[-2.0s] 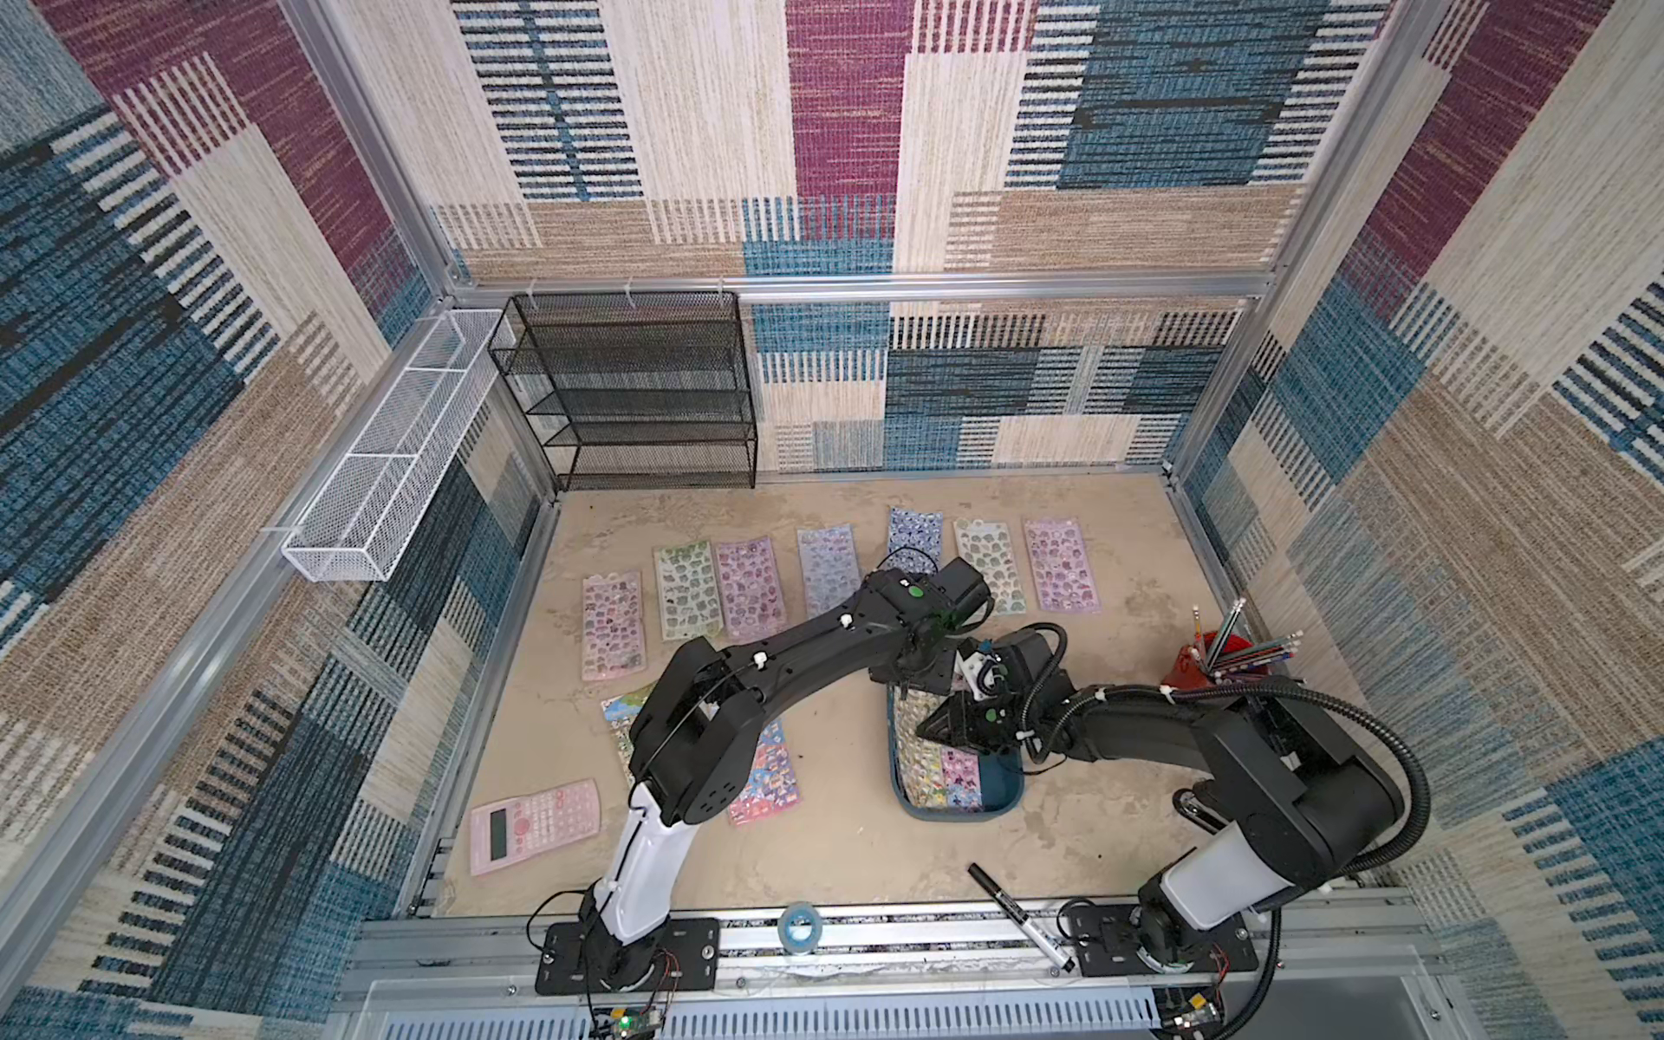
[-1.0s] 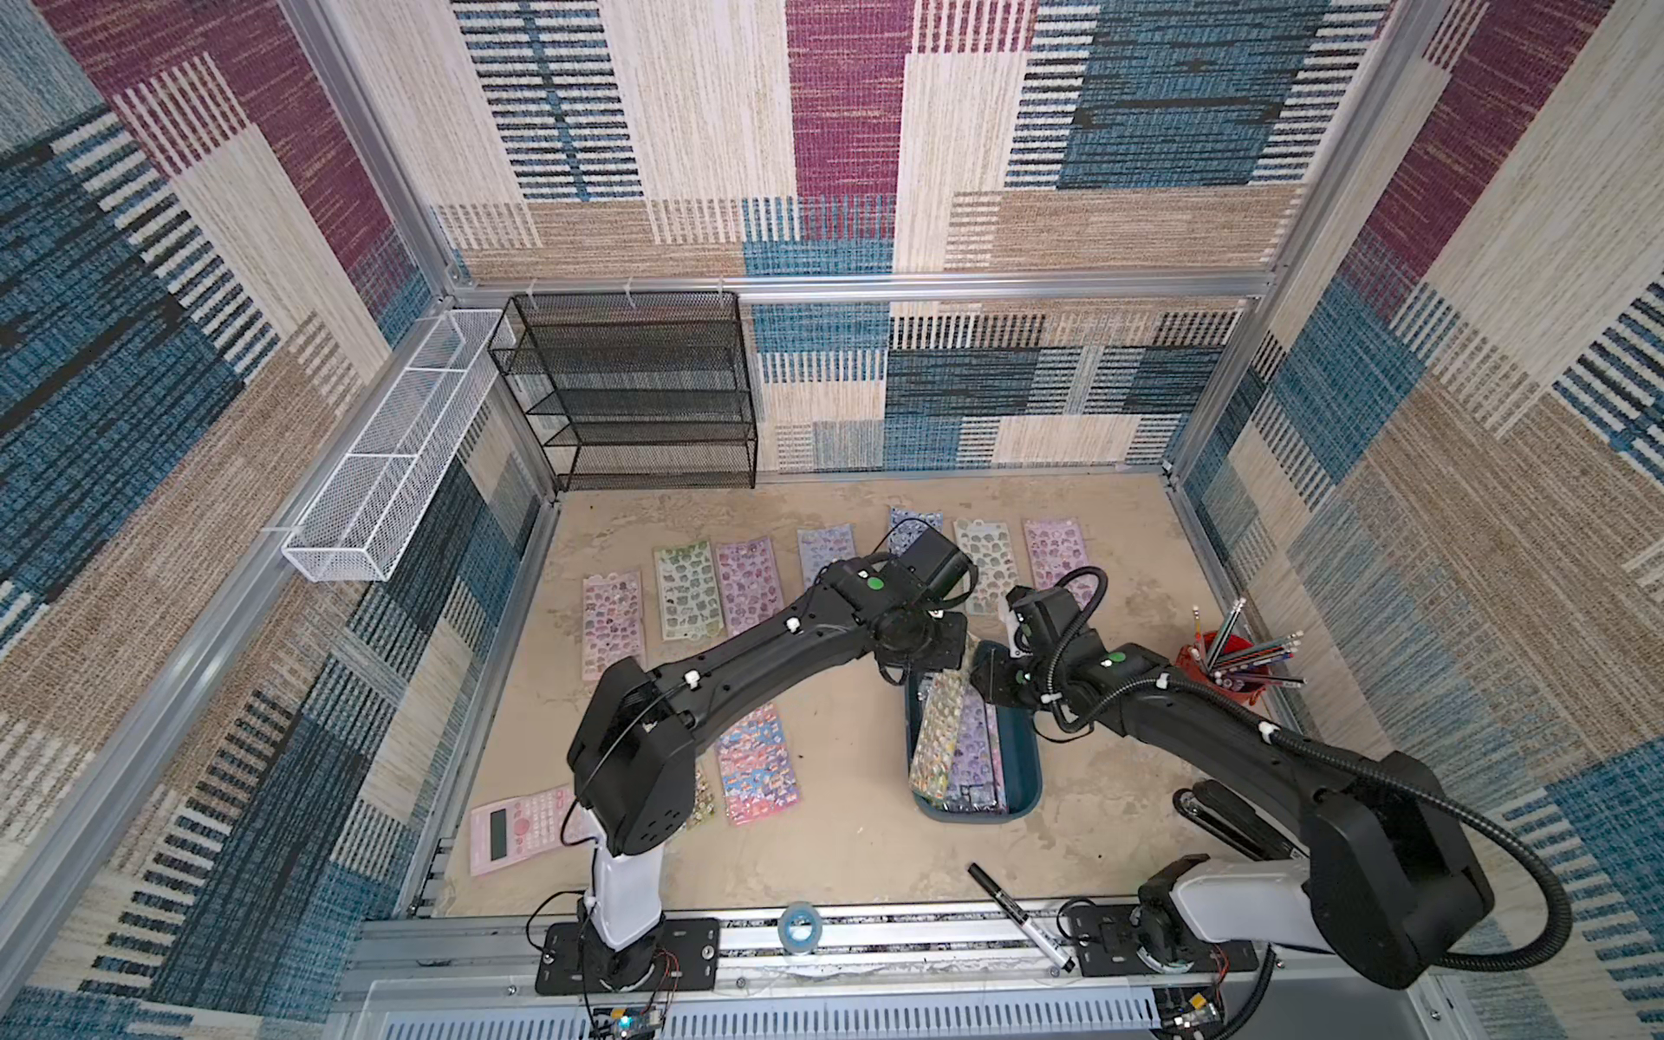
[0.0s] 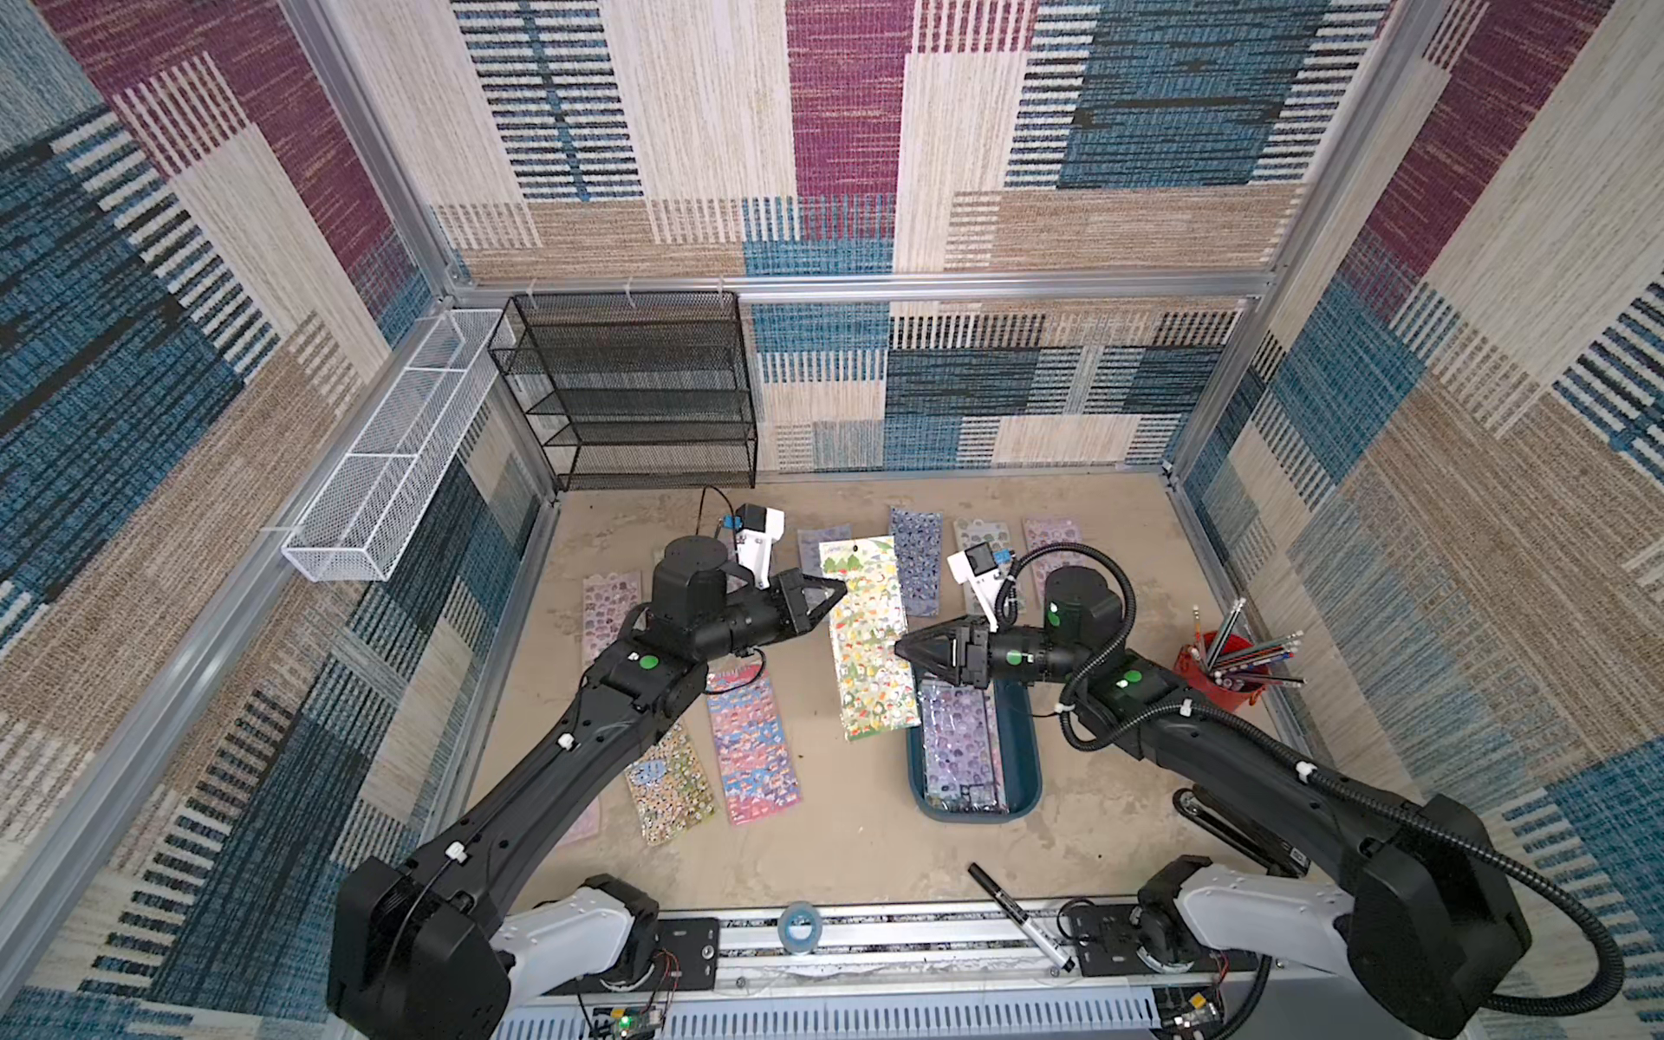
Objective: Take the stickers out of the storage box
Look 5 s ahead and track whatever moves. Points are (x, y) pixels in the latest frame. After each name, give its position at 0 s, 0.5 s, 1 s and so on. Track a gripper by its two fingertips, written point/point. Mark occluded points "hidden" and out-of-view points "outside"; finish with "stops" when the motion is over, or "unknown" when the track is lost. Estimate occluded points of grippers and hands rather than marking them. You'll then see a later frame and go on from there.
yellow-green sticker sheet: (868, 637) (868, 629) (855, 629) (855, 648) (849, 690) (833, 716) stops
robot's left gripper: (843, 588)/(845, 587) (840, 579)/(841, 578) (831, 583)/(832, 582) (796, 583)/(823, 566) (704, 603)/(762, 583) (704, 625)/(763, 601) (709, 630)/(767, 605) (711, 630)/(769, 605) (777, 675)/(836, 662) (878, 687)/(930, 685) (911, 693)/(956, 692)
robot's right gripper: (896, 646)/(903, 643) (885, 628)/(892, 626) (882, 634)/(883, 634) (883, 640)/(883, 640) (869, 694)/(870, 694) (856, 717)/(856, 717) (849, 716)/(860, 716) (849, 691)/(870, 691) (932, 658)/(957, 660) (973, 711)/(1007, 714) (954, 718)/(978, 722)

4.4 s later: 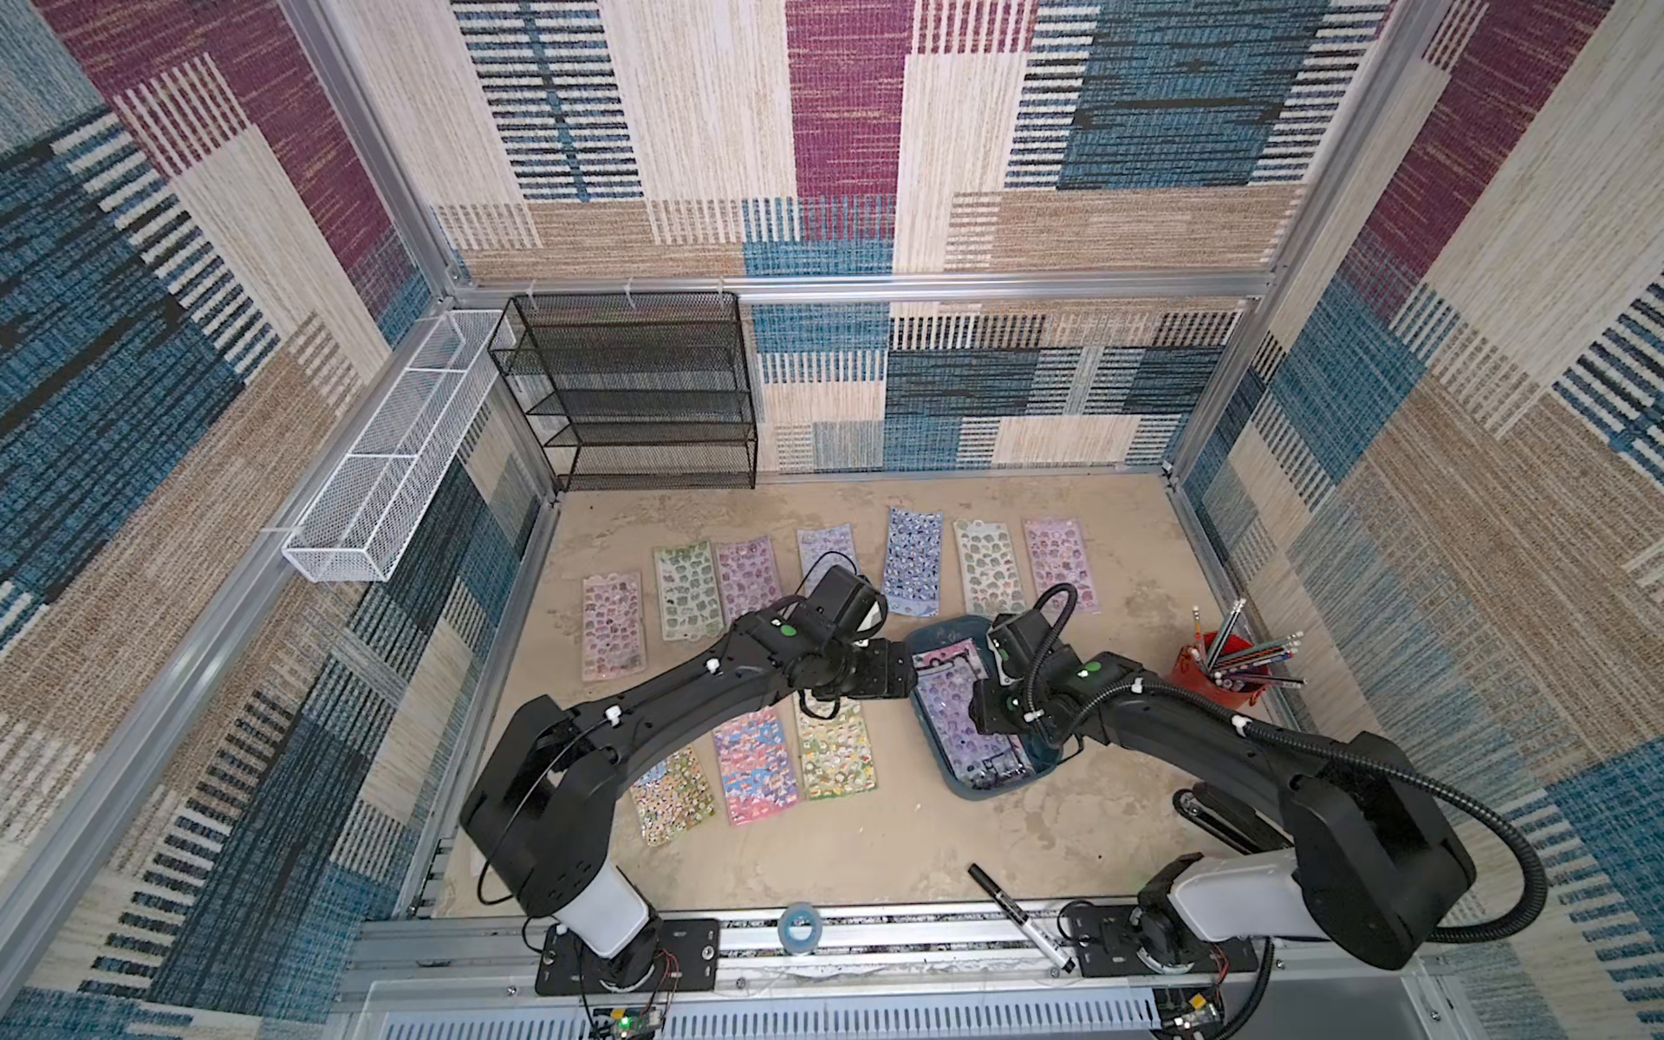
purple sticker sheet with black border: (967, 715) (958, 712) (949, 710) (978, 712) (979, 713) (970, 715) (959, 713) (948, 711) (939, 709) (943, 705) (937, 694)
robot's left gripper: (865, 683)/(918, 680) (910, 693)/(955, 692) (917, 692)/(962, 690) (911, 679)/(965, 677) (904, 687)/(955, 687) (913, 692)/(961, 691) (917, 691)/(962, 689) (900, 663)/(957, 661) (906, 681)/(946, 678) (932, 683)/(940, 682) (945, 673)/(947, 673)
robot's right gripper: (972, 710)/(1005, 712) (963, 720)/(988, 724) (962, 718)/(964, 719) (965, 714)/(966, 714) (995, 682)/(1001, 683) (980, 708)/(981, 708) (951, 710)/(953, 710) (941, 711)/(943, 712) (941, 710)/(943, 711) (943, 711)/(947, 712) (967, 705)/(975, 707)

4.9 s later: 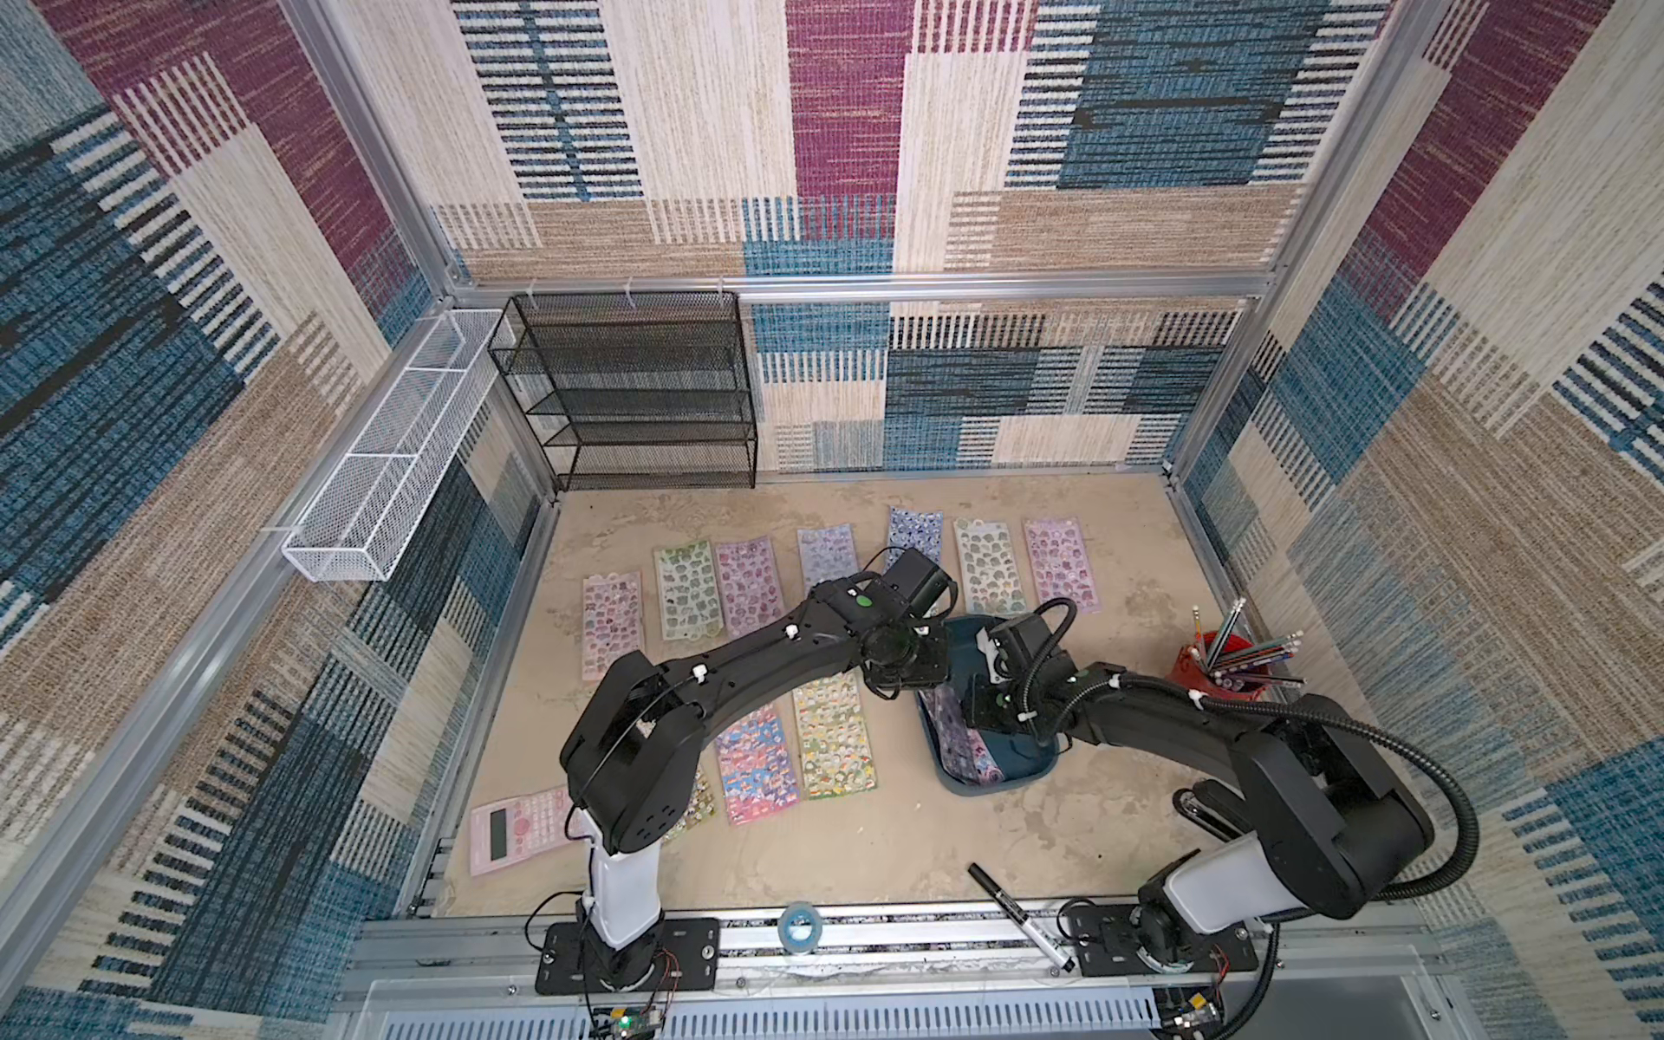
purple sticker sheet with black border: (946, 702) (898, 661) (850, 619) (815, 615) (809, 618) (815, 615) (829, 603) (832, 596) (838, 587) (886, 579) (970, 575)
robot's left gripper: (942, 678)/(943, 678) (929, 636)/(930, 636) (831, 591)/(833, 590) (787, 595)/(788, 595) (784, 598)/(786, 598) (785, 597)/(786, 597) (799, 586)/(800, 586) (803, 583)/(803, 583) (797, 581)/(805, 581) (777, 594)/(798, 592) (815, 675)/(858, 670)
robot's right gripper: (960, 709)/(966, 711) (980, 678)/(993, 680) (944, 699)/(945, 699) (948, 715)/(950, 715) (976, 679)/(985, 679) (923, 623)/(947, 620) (866, 620)/(879, 609) (853, 608)/(854, 608) (859, 599)/(859, 599) (905, 594)/(906, 594) (989, 585)/(990, 584)

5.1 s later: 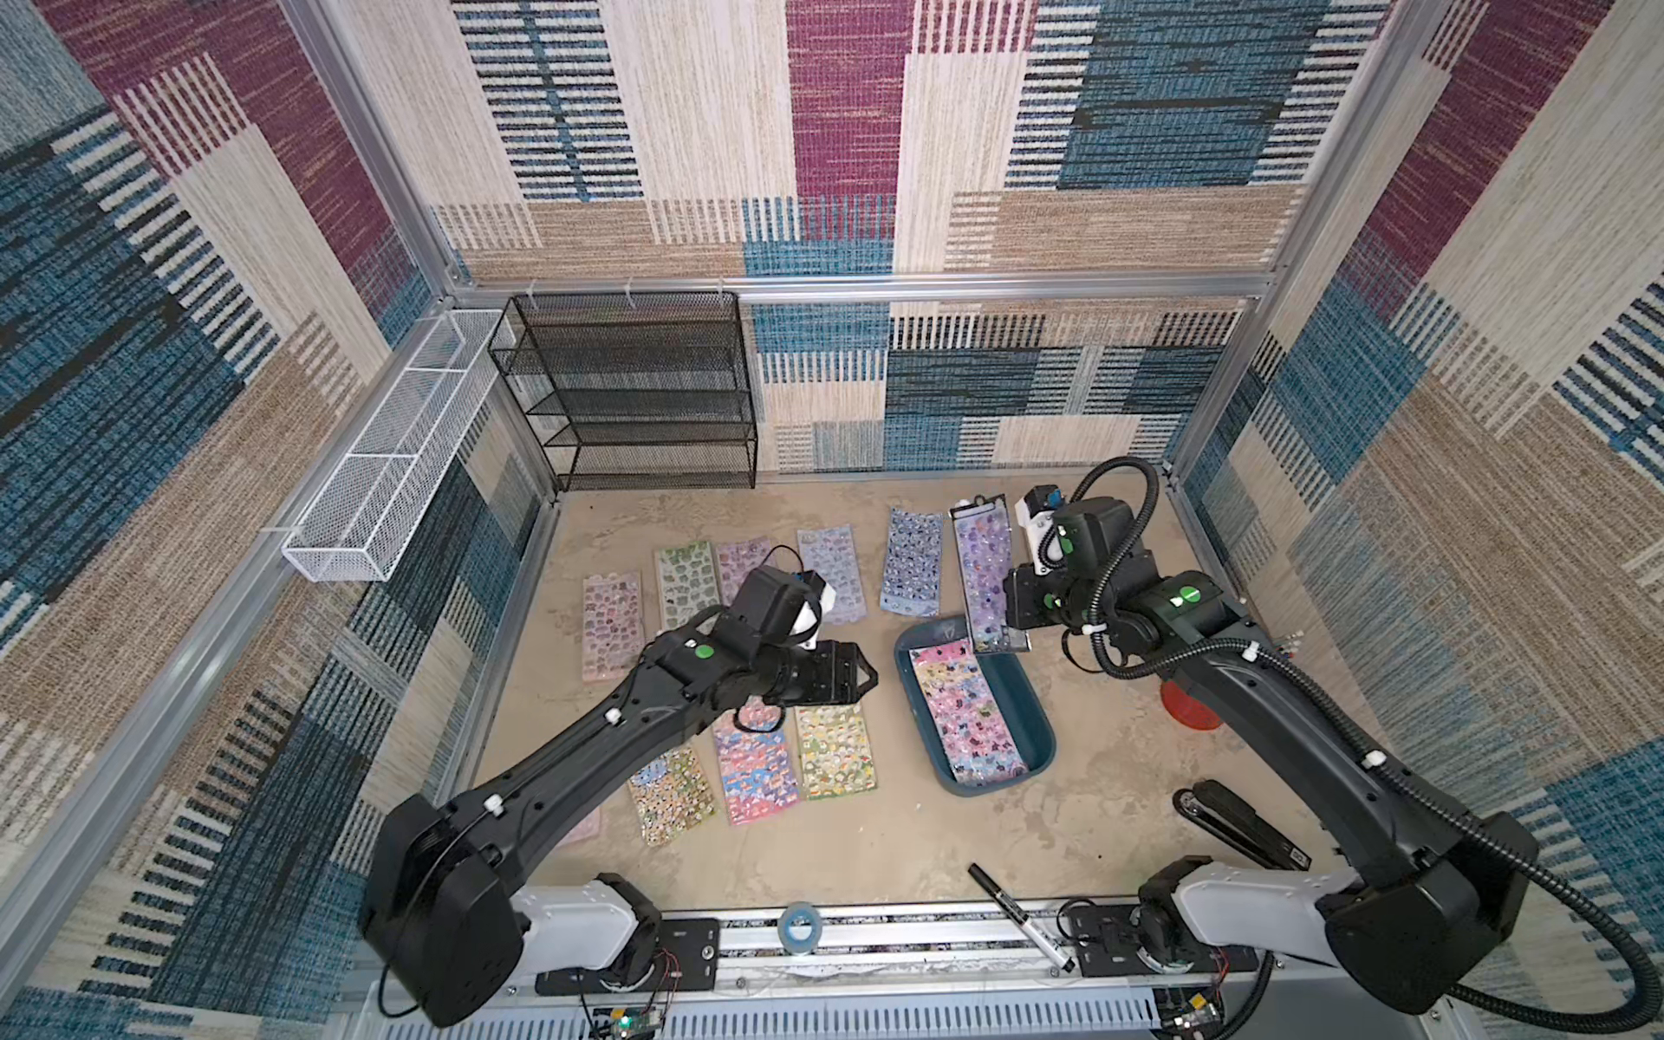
purple sticker sheet with black border: (988, 575) (1035, 569) (1043, 575) (1049, 616) (1056, 658) (1063, 692) (1073, 696) stops
robot's left gripper: (833, 681)/(877, 678) (900, 695)/(948, 700) (911, 708)/(930, 711) (887, 708)/(891, 708) (873, 705)/(877, 705) (890, 704)/(902, 703) (894, 692)/(917, 690) (892, 688)/(920, 685) (867, 681)/(899, 678) (803, 744)/(832, 742) (823, 759)/(850, 756)
robot's right gripper: (1007, 585)/(1009, 585) (1053, 579)/(1054, 579) (1058, 584)/(1060, 584) (1055, 615)/(1056, 614) (1058, 659)/(1059, 659) (1074, 692)/(1075, 692) (1092, 704)/(1112, 707) (1097, 671)/(1133, 678) (986, 642)/(1008, 646) (959, 681)/(969, 681) (966, 672)/(975, 671)

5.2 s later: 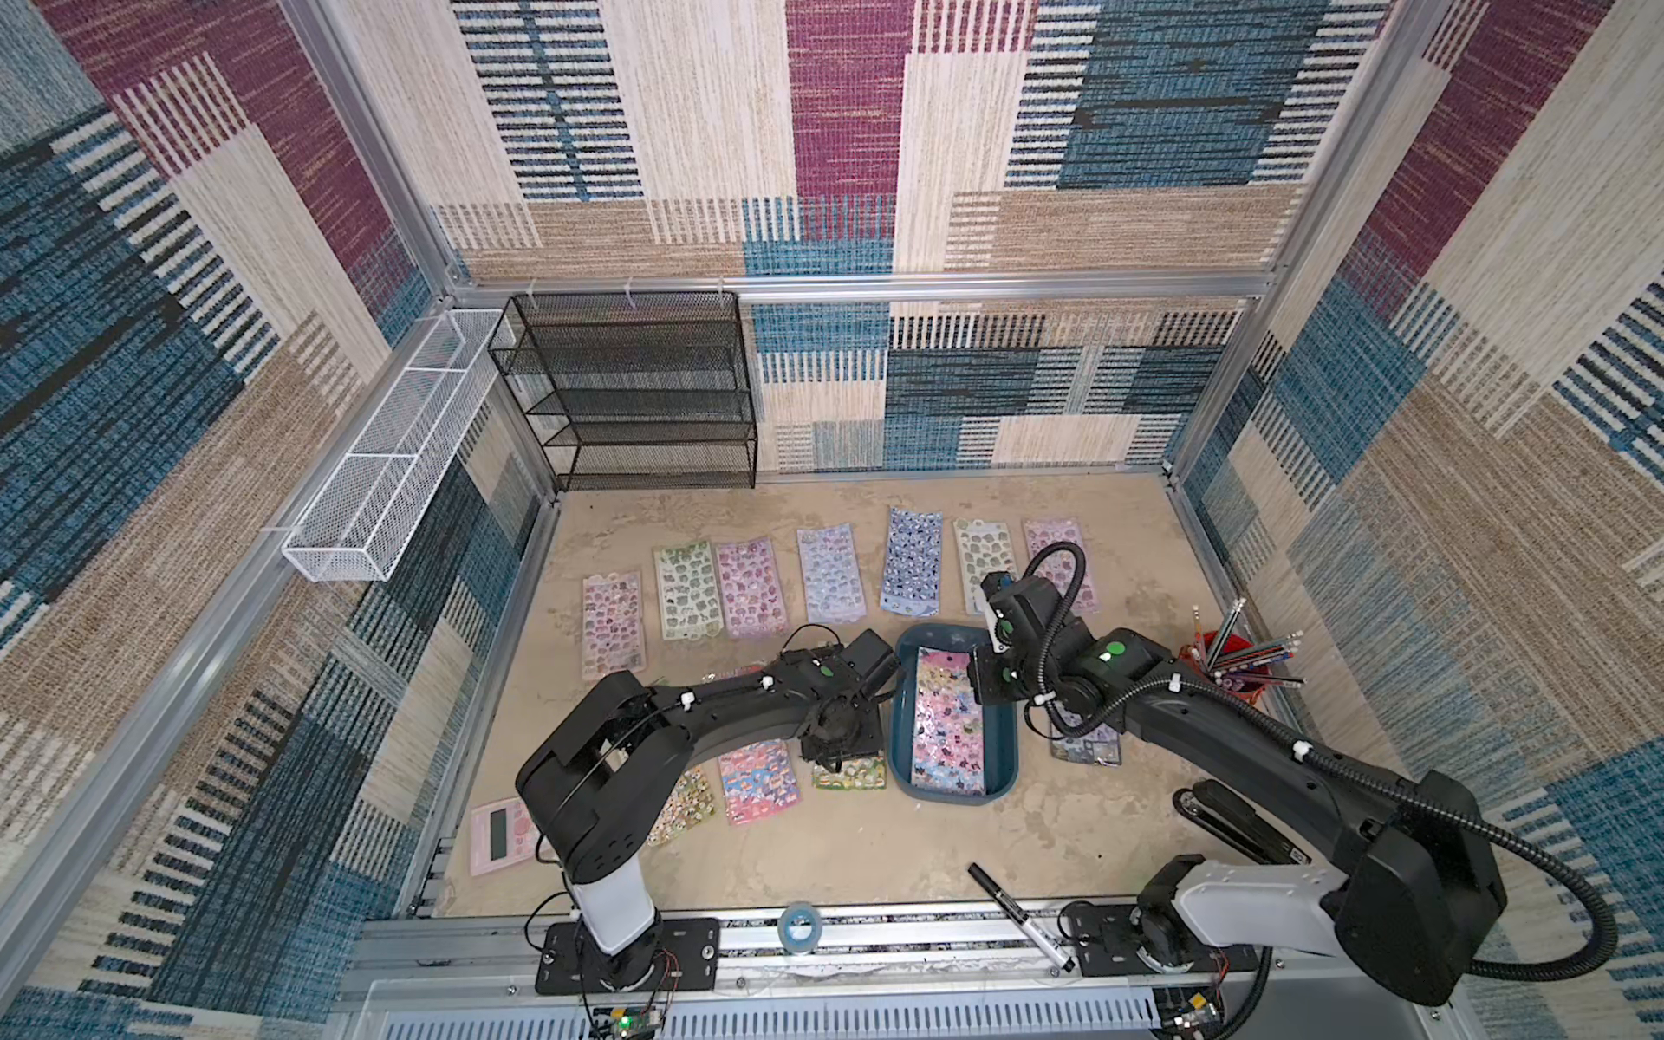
pink multicoloured sticker sheet: (946, 720) (952, 720) (952, 720) (952, 720) (952, 720) (954, 724) (957, 719) (958, 689) (959, 660) (956, 623) (949, 577)
robot's left gripper: (844, 754)/(869, 750) (854, 734)/(880, 729) (865, 725)/(867, 725) (850, 728)/(852, 728) (840, 692)/(868, 685) (877, 719)/(920, 714) (897, 727)/(914, 726) (900, 728)/(922, 725) (891, 698)/(940, 692) (865, 652)/(914, 644) (868, 619)/(911, 612)
robot's right gripper: (969, 671)/(979, 671) (969, 679)/(978, 678) (965, 678)/(974, 678) (965, 681)/(974, 680) (965, 686)/(985, 686) (957, 703)/(996, 703) (936, 708)/(961, 712) (950, 714)/(951, 715) (965, 650)/(966, 650) (964, 593)/(965, 593) (927, 581)/(927, 581)

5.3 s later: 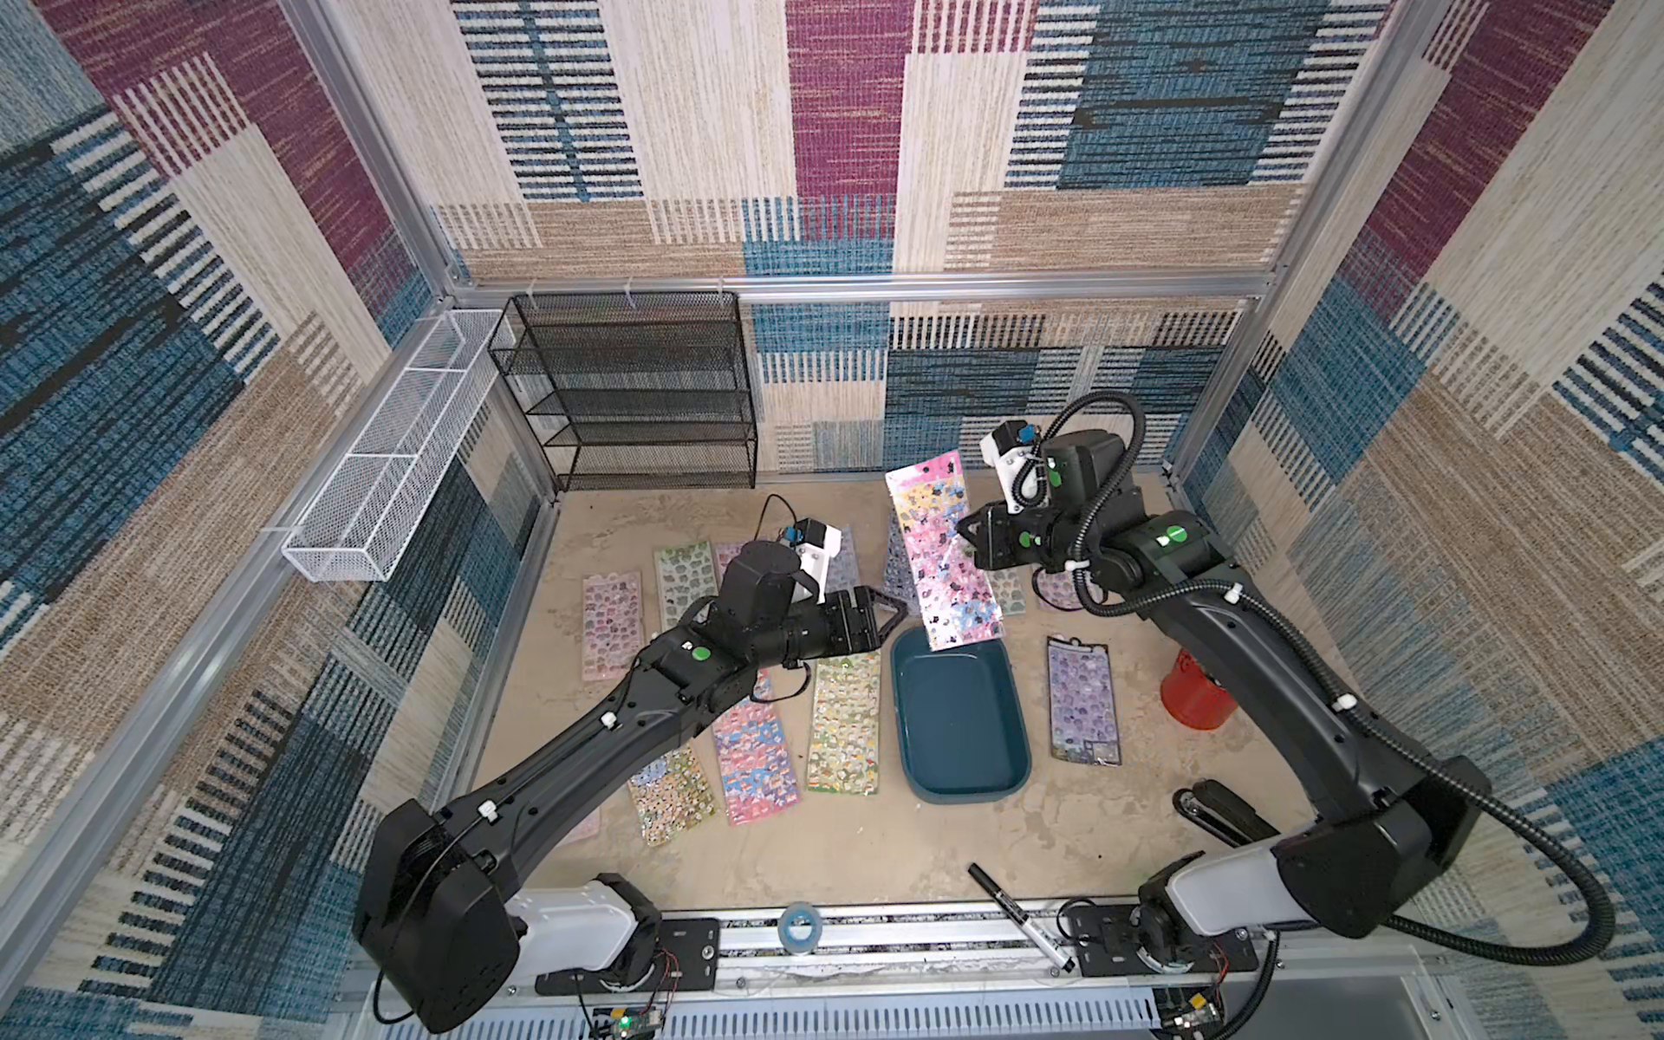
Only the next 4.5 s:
pink multicoloured sticker sheet: (944, 549) hidden hidden hidden (1119, 555) (1122, 558) (1126, 562) stops
robot's left gripper: (865, 617)/(906, 610) (855, 648)/(893, 644) (853, 668)/(893, 668) (845, 665)/(885, 668) (853, 659)/(892, 663) (857, 656)/(896, 659) (859, 657)/(896, 659) (860, 655)/(897, 656) (856, 651)/(893, 653) (798, 616)/(841, 618)
robot's right gripper: (965, 524)/(966, 524) (1053, 501)/(1054, 501) (1089, 493)/(1090, 492) (1138, 496)/(1139, 496) (1129, 516)/(1130, 516) (1135, 537)/(1136, 537) (1148, 539)/(1156, 538) (1157, 535)/(1177, 532) (1153, 498)/(1179, 498) (1090, 498)/(1123, 497)

